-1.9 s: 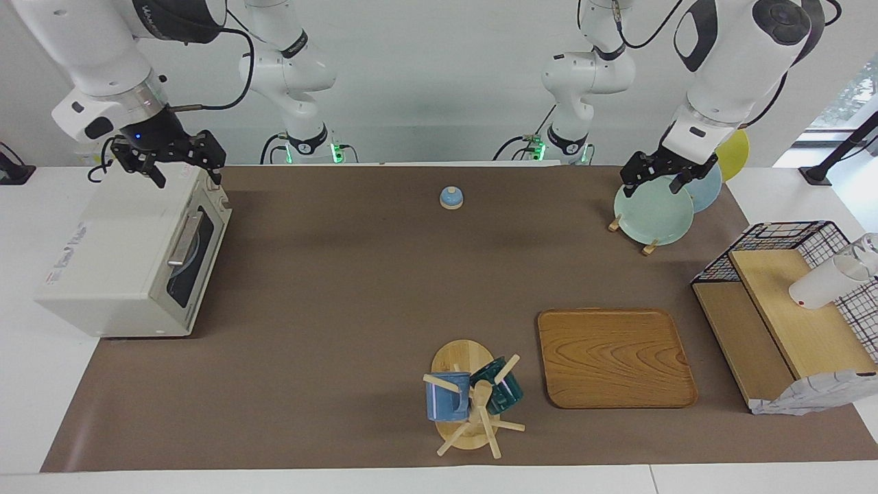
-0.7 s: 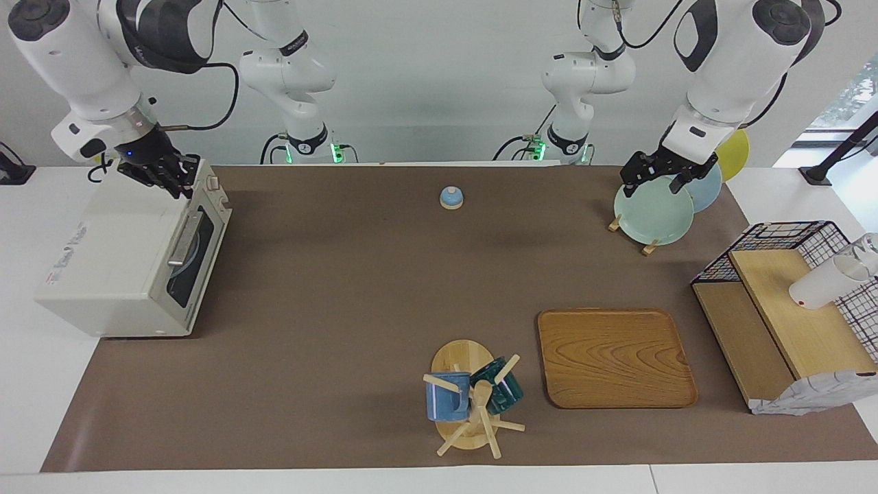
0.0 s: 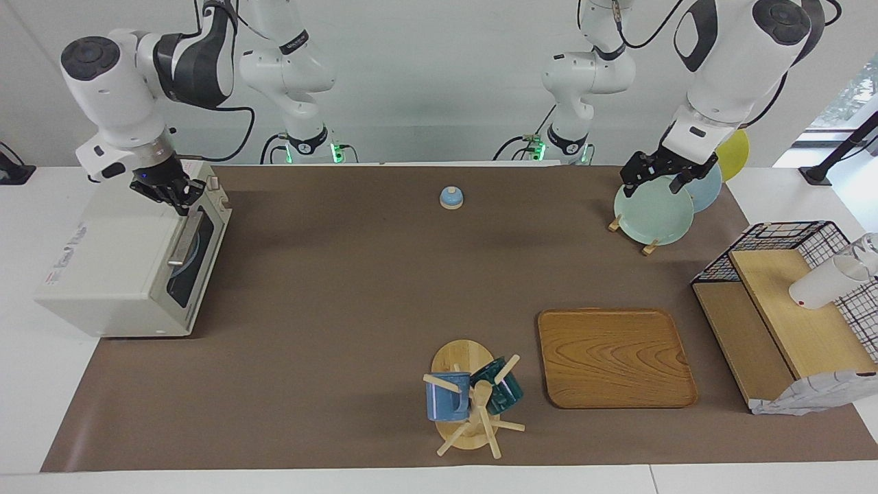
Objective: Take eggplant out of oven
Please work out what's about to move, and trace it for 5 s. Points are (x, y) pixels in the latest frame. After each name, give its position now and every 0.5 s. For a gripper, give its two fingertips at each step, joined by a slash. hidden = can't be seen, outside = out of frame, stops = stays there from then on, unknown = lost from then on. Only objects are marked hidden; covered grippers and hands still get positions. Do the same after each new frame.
oven door with glass window: (193, 261) (195, 261) (213, 263) (230, 272) (237, 278) stops
light blue plate: hidden hidden (177, 250) (187, 253) (193, 254) (193, 254) (192, 254) (197, 255) stops
dark purple eggplant: hidden hidden (166, 248) (175, 251) (182, 252) (184, 252) (180, 252) (190, 254) stops
robot's right gripper: (183, 220)/(183, 220) (183, 223)/(184, 223) (223, 231)/(224, 231) (268, 254)/(268, 254) (277, 265)/(277, 265) (279, 268)/(280, 268) (274, 266)/(274, 266) (263, 267)/(263, 267) (251, 261)/(266, 262) (234, 253)/(249, 254) (227, 260)/(241, 261)

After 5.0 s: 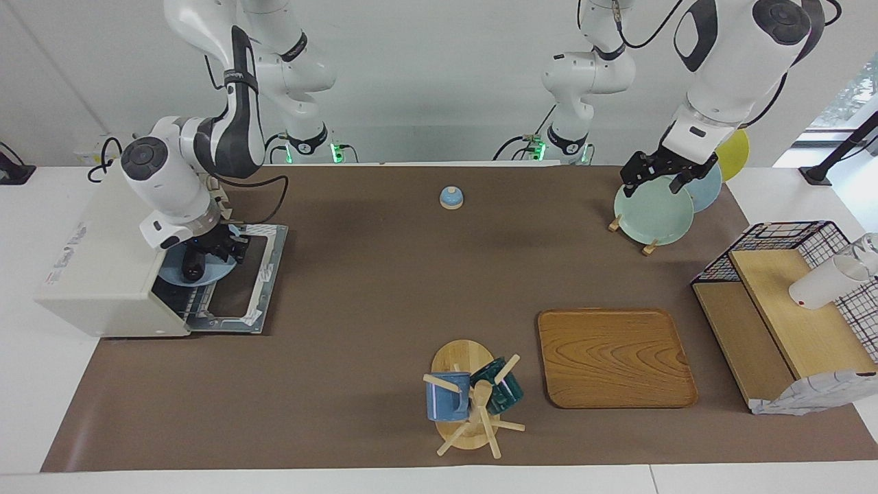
light blue plate: (199, 255) (204, 258) (238, 256) (356, 248) (436, 259) (442, 267) stops
dark purple eggplant: (193, 254) (198, 256) (233, 255) (350, 249) (431, 261) (438, 267) stops
robot's left gripper: (630, 194)/(673, 190) (630, 194)/(673, 190) (630, 194)/(673, 190) (630, 194)/(673, 190) (630, 194)/(673, 190) (630, 194)/(673, 190) (629, 193)/(672, 190) (595, 200)/(635, 195) (487, 238)/(524, 231) (426, 266)/(460, 257) (425, 275)/(452, 267)
robot's right gripper: (226, 260)/(241, 261) (239, 258)/(243, 258) (305, 247)/(307, 247) (399, 244)/(400, 244) (478, 258)/(480, 258) (479, 269)/(484, 269) (457, 251)/(468, 251) (357, 259)/(357, 259) (310, 272)/(310, 272) (288, 276)/(288, 276) (280, 272)/(281, 272)

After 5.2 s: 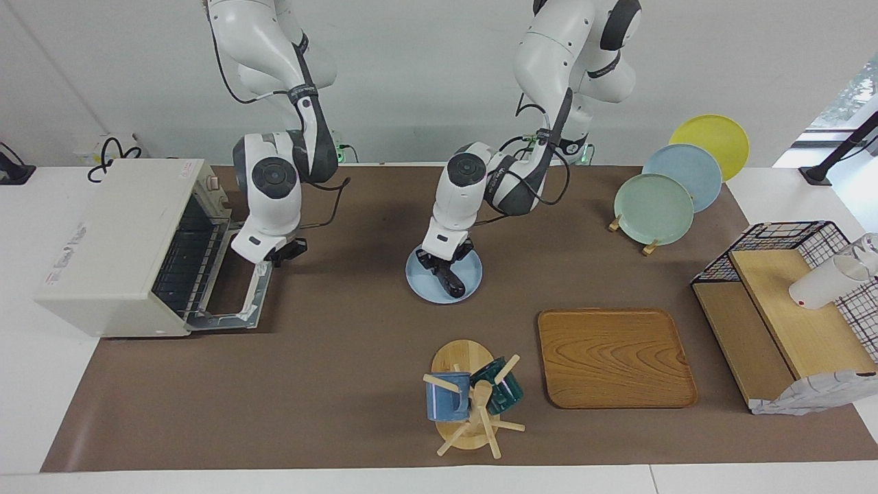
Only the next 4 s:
oven door with glass window: (236, 276) (232, 271) (210, 262) (196, 261) stops
dark purple eggplant: (444, 272) (456, 277) (548, 299) (619, 327) (630, 359) (634, 367) stops
robot's left gripper: (429, 275)/(447, 269) (446, 278)/(455, 275) (560, 305)/(569, 302) (620, 347)/(630, 345) (626, 364)/(638, 363) (618, 355)/(656, 352) (652, 294)/(694, 290) (661, 211)/(705, 208) (645, 196)/(687, 193)
robot's right gripper: (277, 266)/(277, 265) (260, 251)/(261, 251) (208, 229)/(209, 229) (185, 195)/(186, 195) (184, 182)/(195, 181) (164, 181)/(213, 175) (175, 176)/(225, 173) (168, 175)/(218, 175) (164, 175)/(214, 175)

